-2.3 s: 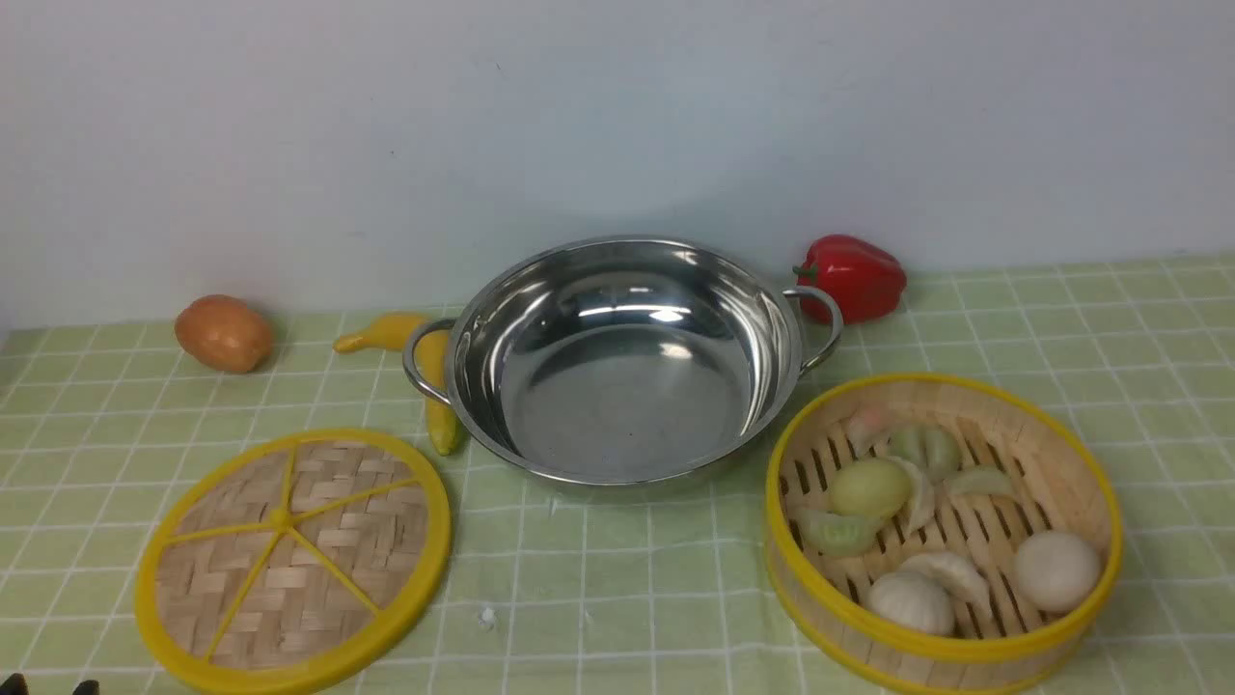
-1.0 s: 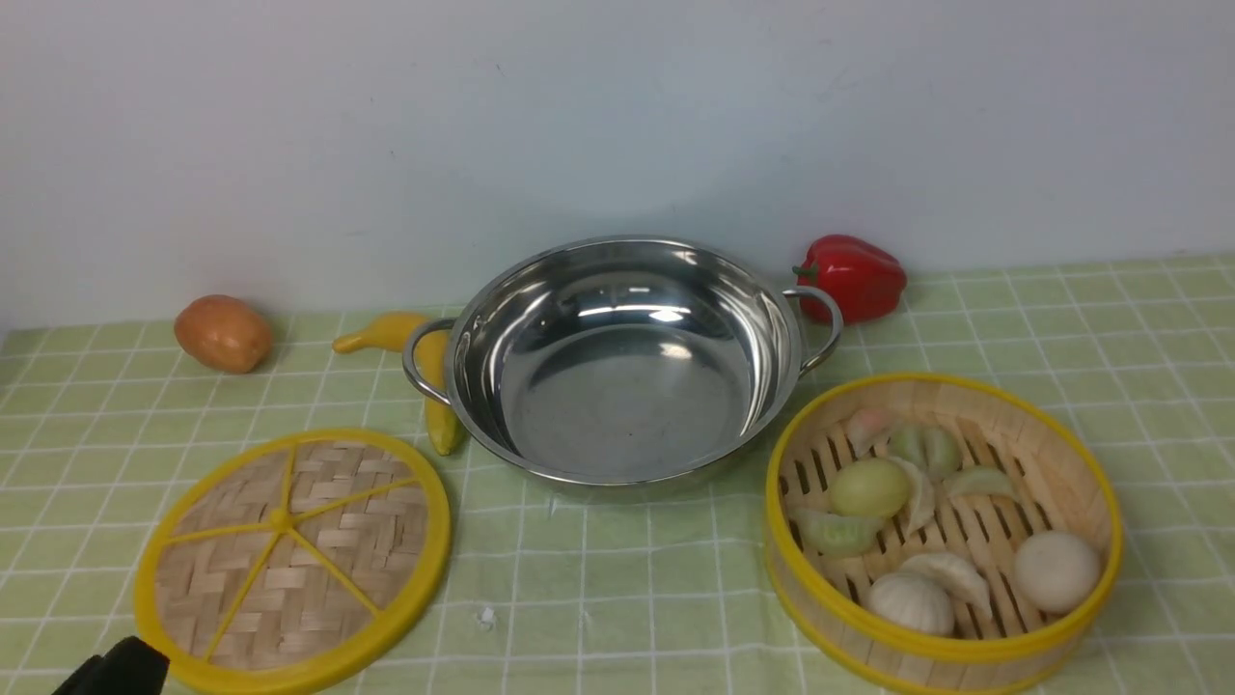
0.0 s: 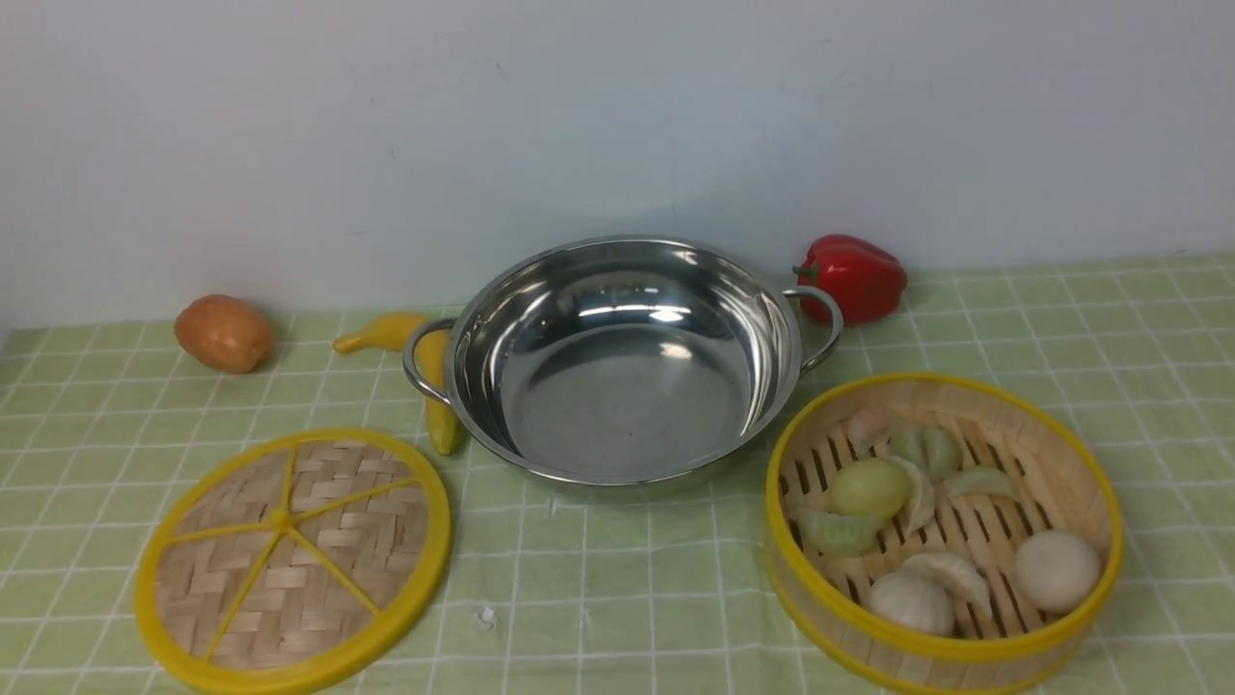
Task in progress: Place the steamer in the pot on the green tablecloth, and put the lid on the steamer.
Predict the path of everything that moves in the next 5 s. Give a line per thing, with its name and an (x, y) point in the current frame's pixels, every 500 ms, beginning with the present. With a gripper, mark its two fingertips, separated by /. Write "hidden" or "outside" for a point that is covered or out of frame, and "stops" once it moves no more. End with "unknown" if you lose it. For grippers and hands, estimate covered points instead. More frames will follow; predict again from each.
bamboo steamer with dumplings: (944, 535) (944, 535) (945, 535) (955, 531) (1001, 512) (851, 372) (668, 310) (620, 346) (620, 361) stops
robot's left gripper: outside (113, 573)/(164, 564) (73, 569)/(126, 563) (73, 569)/(125, 563) (73, 568)/(125, 563) (75, 548)/(127, 543) (77, 538)/(129, 533) (77, 535)/(129, 530) (80, 511)/(131, 506) (145, 493)/(190, 487) (227, 494)/(265, 489)
robot's right gripper: outside (1180, 401)/(1229, 397) (1094, 475)/(1135, 470) (1082, 503)/(1102, 501) (1144, 494)/(1157, 492) (1051, 286)/(1064, 284) (761, 228)/(771, 226) (734, 308)/(743, 306) (718, 315)/(739, 311) (744, 144)/(809, 142) outside

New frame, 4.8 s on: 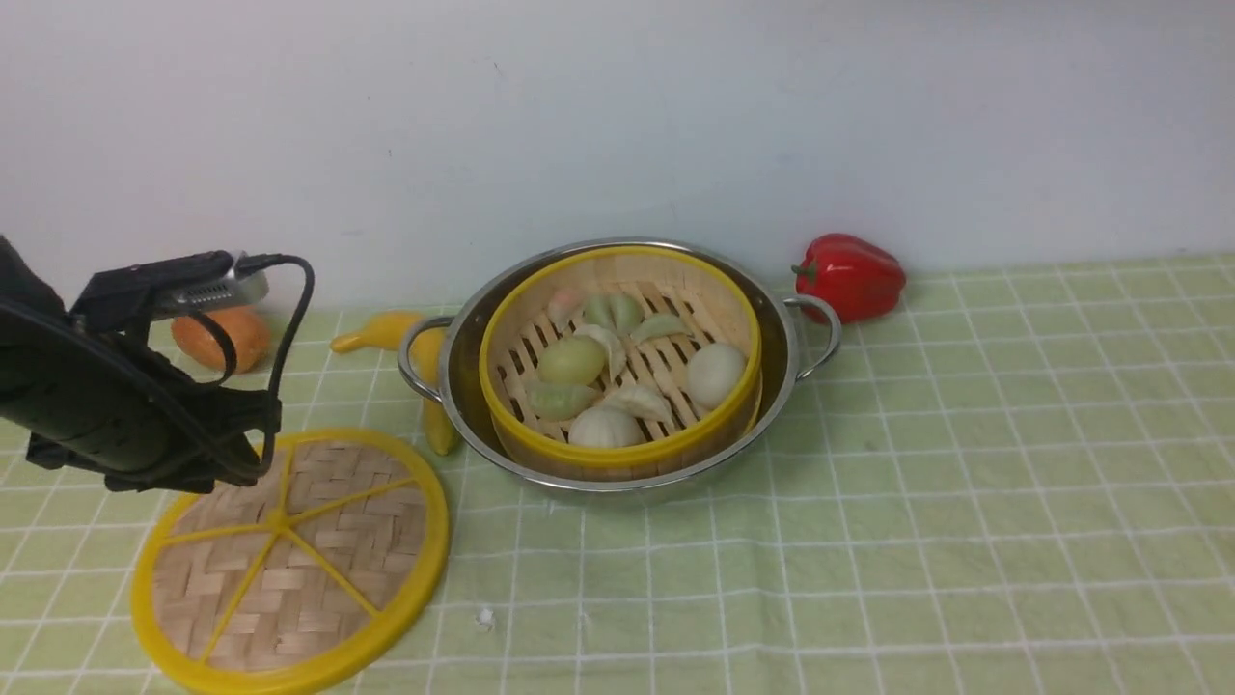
yellow-rimmed woven lid: (291, 560) (299, 558) (311, 554) (313, 554) (313, 554) (222, 515) (131, 477) (516, 288) (588, 296) (609, 327) (612, 333)
robot's left gripper: (214, 473)/(252, 468) (264, 515)/(299, 509) (280, 505)/(315, 502) (301, 510)/(301, 510) (294, 515)/(313, 514) (295, 527)/(313, 525) (122, 438)/(145, 438) (507, 220)/(527, 225) (598, 285)/(616, 290) (590, 295)/(608, 300) (594, 313)/(612, 318)

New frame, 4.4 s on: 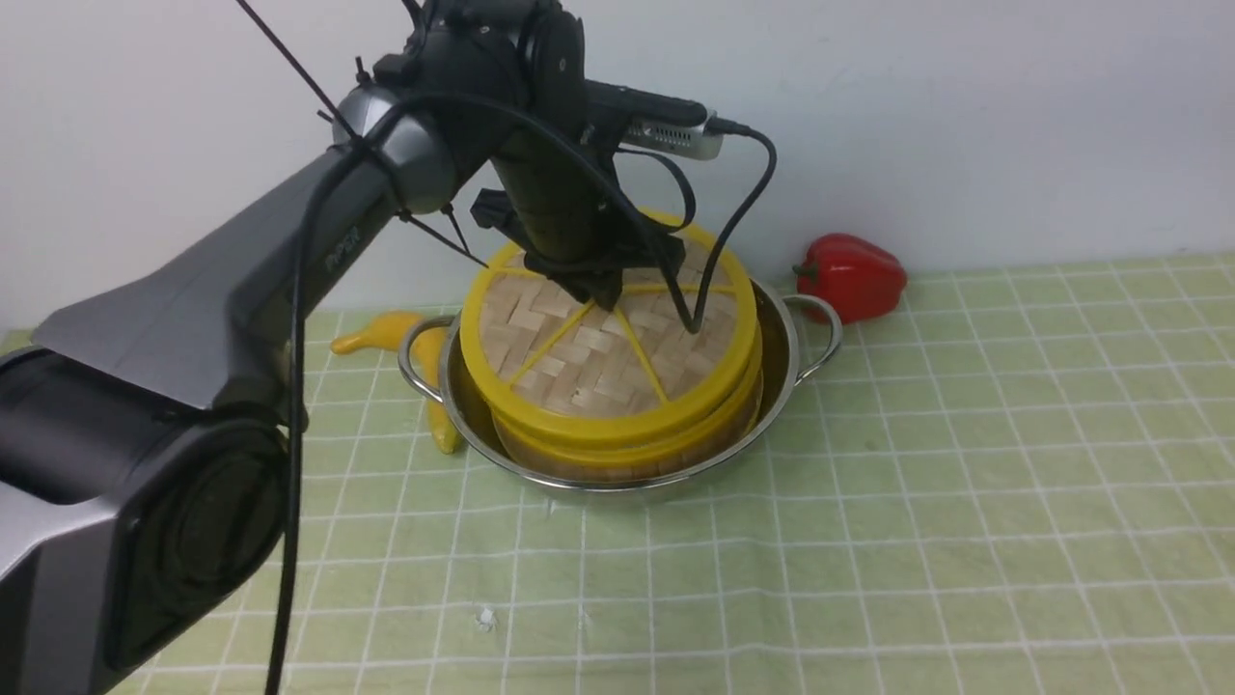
robot's left gripper: (595, 291)/(612, 296) (594, 309)/(612, 314) (597, 306)/(615, 311) (601, 314)/(618, 319) (598, 315)/(623, 322) (555, 173)/(647, 199) outside (179, 171)/(179, 171) (319, 535)/(319, 536) (314, 533)/(320, 535) outside

